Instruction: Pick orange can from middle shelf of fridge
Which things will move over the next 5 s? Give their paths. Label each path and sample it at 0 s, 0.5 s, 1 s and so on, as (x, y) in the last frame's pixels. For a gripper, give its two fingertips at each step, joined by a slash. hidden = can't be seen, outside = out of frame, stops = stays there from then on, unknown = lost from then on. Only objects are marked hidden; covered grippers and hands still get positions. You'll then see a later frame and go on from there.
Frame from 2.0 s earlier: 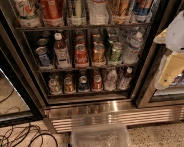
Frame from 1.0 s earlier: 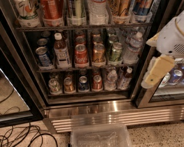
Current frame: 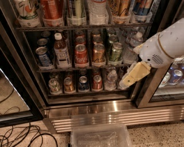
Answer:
robot gripper with yellow fingers: (121, 87)/(133, 50) (115, 85)/(131, 53) (110, 82)/(129, 53) (106, 78)/(126, 52) (102, 76)/(125, 51) (99, 75)/(124, 52) (95, 73)/(122, 52) (94, 73)/(120, 53) (92, 73)/(114, 57) (90, 71)/(107, 60) (89, 69)/(106, 60)

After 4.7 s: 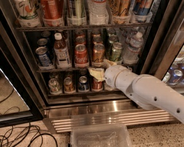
robot gripper with yellow fingers: (89, 70)/(105, 60) (88, 69)/(106, 59) (89, 68)/(107, 58) (89, 66)/(108, 56) (89, 63)/(108, 54) (90, 60)/(108, 51) (90, 57)/(108, 49) (90, 54)/(107, 46) (90, 53)/(105, 47) (90, 53)/(105, 47) (91, 51)/(105, 45)

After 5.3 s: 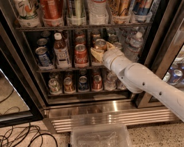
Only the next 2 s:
orange can: (99, 51) (100, 50) (95, 57) (90, 64) (89, 67)
orange can: (97, 47) (97, 48) (99, 53) stops
orange can: (96, 39) (96, 41) (97, 45) stops
robot gripper with yellow fingers: (91, 49)/(106, 42) (92, 48)/(107, 41) (87, 55)/(103, 48) (83, 63)/(99, 56) (82, 65)/(98, 57)

